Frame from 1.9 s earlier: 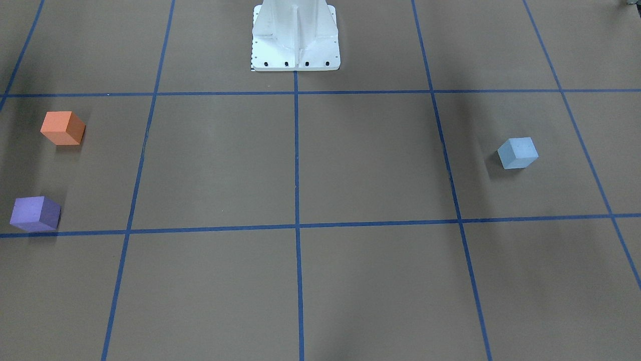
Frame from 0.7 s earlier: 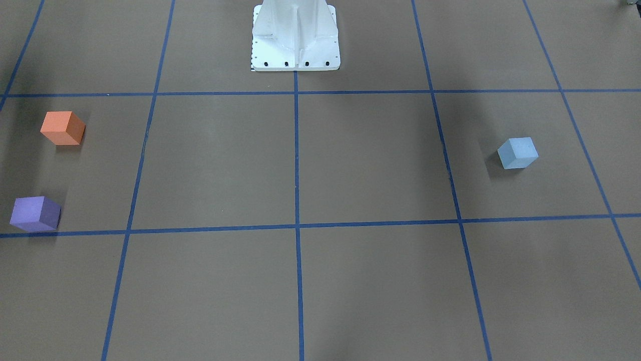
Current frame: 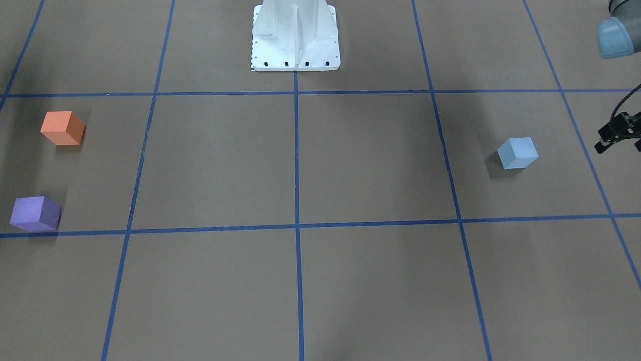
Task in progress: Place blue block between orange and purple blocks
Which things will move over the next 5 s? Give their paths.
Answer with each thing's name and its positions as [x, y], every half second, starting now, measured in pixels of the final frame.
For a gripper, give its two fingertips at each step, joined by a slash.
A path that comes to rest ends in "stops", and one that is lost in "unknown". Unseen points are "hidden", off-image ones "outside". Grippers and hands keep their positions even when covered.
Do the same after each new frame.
light blue block: [518, 152] [518, 152] [518, 152] [518, 152] [518, 152] [518, 152] [499, 149] [446, 149] [398, 156] [352, 165] [306, 175]
robot's left gripper: [638, 150]/[601, 151] [577, 150]/[545, 153] [548, 147]/[516, 151] [539, 147]/[507, 150] [532, 147]/[502, 150] [528, 149]/[505, 151] [517, 141]/[496, 143] [471, 142]/[447, 143] [367, 151]/[343, 152] [329, 161]/[307, 162] [314, 171]/[292, 171]

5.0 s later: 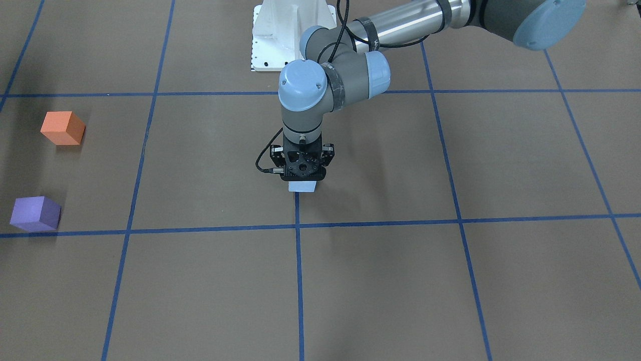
light blue block: [302, 175] [301, 176] [300, 176] [298, 176] [298, 176] [298, 176] [298, 176] [298, 176] [298, 176] [298, 176] [273, 170]
robot's left gripper: [313, 171]/[292, 171] [314, 169]/[280, 168] [316, 163]/[277, 162] [382, 157]/[341, 157] [464, 158]/[423, 156] [556, 157]/[512, 154] [589, 157]/[543, 153] stops
robot's right gripper: outside outside outside [23, 145]/outside [159, 121]/[104, 124] [280, 135]/[235, 140] [317, 162]/[279, 167] [317, 167]/[281, 172] [314, 173]/[279, 177] [314, 179]/[281, 183] [311, 172]/[289, 174]

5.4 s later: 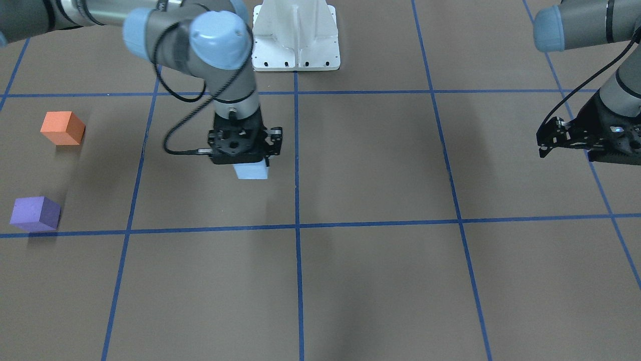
light blue block: [251, 163] [144, 159] [46, 155] [41, 161] [38, 165] [44, 164] [49, 164] stops
robot's left gripper: [588, 159]/[542, 155] [588, 158]/[543, 154] [588, 158]/[542, 154] [587, 158]/[542, 154] [587, 159]/[541, 154] [588, 159]/[541, 155] [588, 159]/[542, 155] [587, 159]/[541, 155] [589, 158]/[543, 154] outside/[594, 141] outside
robot's right gripper: [267, 165]/[241, 166] [140, 158]/[110, 160] [65, 156]/[35, 159] [50, 167]/[23, 168] [57, 168]/[31, 169] [62, 166]/[37, 168] [64, 167]/[38, 168] [68, 166]/[30, 168] [26, 158]/outside outside outside

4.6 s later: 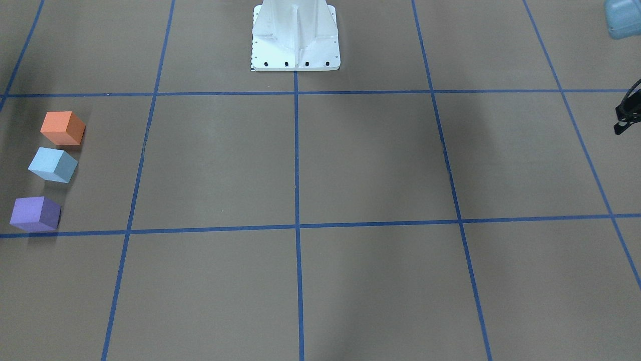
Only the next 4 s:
robot's left gripper: outside/[615, 133] outside outside outside outside outside stops

